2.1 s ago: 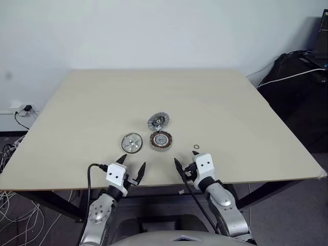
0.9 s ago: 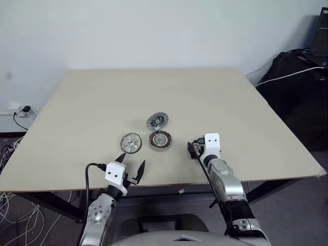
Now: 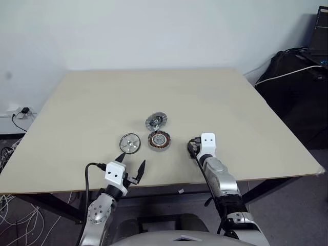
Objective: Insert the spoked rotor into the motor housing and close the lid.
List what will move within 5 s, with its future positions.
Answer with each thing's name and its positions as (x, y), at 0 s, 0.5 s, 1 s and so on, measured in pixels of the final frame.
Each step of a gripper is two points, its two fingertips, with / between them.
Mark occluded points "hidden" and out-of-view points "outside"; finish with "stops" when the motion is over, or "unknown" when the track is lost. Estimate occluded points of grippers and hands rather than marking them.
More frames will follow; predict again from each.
right gripper: (189, 144)/(199, 143) (181, 143)/(187, 142) (170, 141)/(174, 140) (160, 139)/(164, 138) (156, 137)/(160, 136) (155, 137)/(159, 136) (155, 137)/(159, 136) (155, 135)/(160, 134) (154, 136)/(159, 135) stops

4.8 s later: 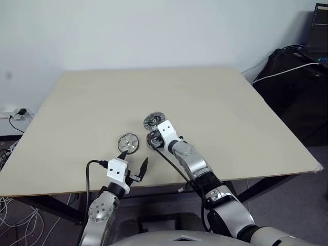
left gripper: (128, 150)/(148, 157) (128, 150)/(148, 157) (128, 149)/(148, 156) (129, 149)/(149, 156) (128, 150)/(149, 157) (128, 150)/(148, 157) (121, 150)/(142, 155) (122, 156)/(140, 157) (110, 150)/(124, 142) (115, 150)/(126, 141) (118, 151)/(128, 142)
right gripper: (152, 136)/(157, 135) (153, 137)/(157, 136) (153, 137)/(157, 136) (153, 136)/(157, 135) (154, 137)/(158, 136) (155, 138)/(158, 137) (157, 137)/(159, 136) (160, 143)/(163, 142) (162, 143)/(165, 142) stops

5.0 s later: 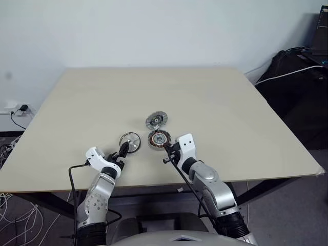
silver spoked rotor: (130, 142) (132, 141) (133, 140) (134, 139) (135, 140) (137, 141) (143, 145) (152, 141) (156, 137) (161, 135) (163, 136)
left gripper: (118, 151)/(128, 142) (123, 149)/(132, 140) (128, 147)/(136, 139) (131, 145)/(138, 137) (130, 145)/(134, 141) (131, 147)/(133, 144) (138, 152)/(139, 148) (146, 148)/(147, 144) (151, 142)/(152, 139) (155, 140)/(156, 136) (157, 141)/(158, 137)
right gripper: (164, 143)/(167, 143) (162, 146)/(164, 146) (160, 149)/(162, 149) stops

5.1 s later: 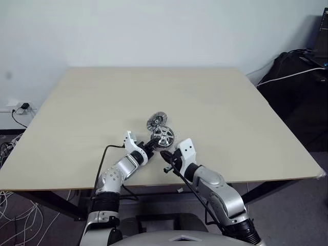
left gripper: (157, 141)/(158, 138) (157, 142)/(162, 136) (156, 140)/(161, 133) (154, 141)/(158, 136) (151, 145)/(155, 141) (149, 148)/(151, 146) (146, 151)/(148, 150) (145, 155)/(147, 155) stops
right gripper: (160, 152)/(162, 151) (160, 152)/(163, 151) (160, 152)/(163, 151) (160, 151)/(163, 150) (160, 148)/(162, 147) (159, 146)/(162, 145) (157, 141)/(160, 140) (155, 137)/(158, 136) (155, 138)/(158, 137) (157, 141)/(160, 138) (161, 145)/(163, 140)

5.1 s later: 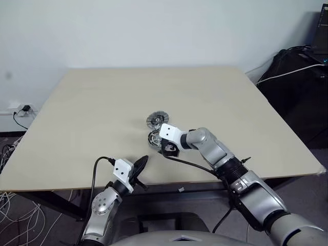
silver spoked rotor: (159, 139) (158, 139) (158, 139) (159, 138) (161, 138) (165, 141) (171, 146) (173, 150) stops
motor housing with copper coils: (159, 140) (158, 140) (158, 140) (159, 140) (161, 139) (165, 142) (171, 148) (172, 152) stops
round grey motor lid: (157, 120) (157, 120) (156, 120) (158, 120) (162, 120) (170, 122) (179, 128) (185, 135) (182, 139) (183, 136) (183, 137)
right gripper: (161, 146)/(164, 140) (160, 147)/(163, 137) (159, 148)/(162, 134) (160, 146)/(163, 132) (161, 146)/(166, 132) (164, 149)/(171, 135) (168, 154)/(176, 140) (167, 156)/(177, 143) (163, 155)/(174, 144) (167, 160)/(175, 145) (173, 163)/(176, 146)

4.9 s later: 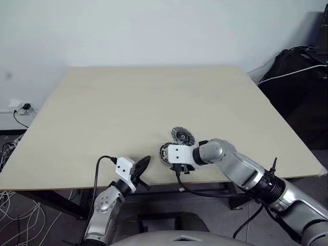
motor housing with copper coils: (171, 154) (172, 154) (173, 153) (174, 149) (179, 152) (174, 155) (167, 153) stops
round grey motor lid: (183, 137) (185, 138) (188, 139) (193, 142) hidden hidden (185, 143) (182, 142) stops
right gripper: (173, 163)/(175, 146) (175, 163)/(177, 146) (177, 162)/(178, 146) (175, 159)/(177, 142) (179, 161)/(183, 144) (174, 163)/(179, 146) (166, 159)/(173, 144) (163, 149)/(171, 136) (163, 126)/(171, 117) (163, 104)/(171, 97) (185, 132)/(196, 126)

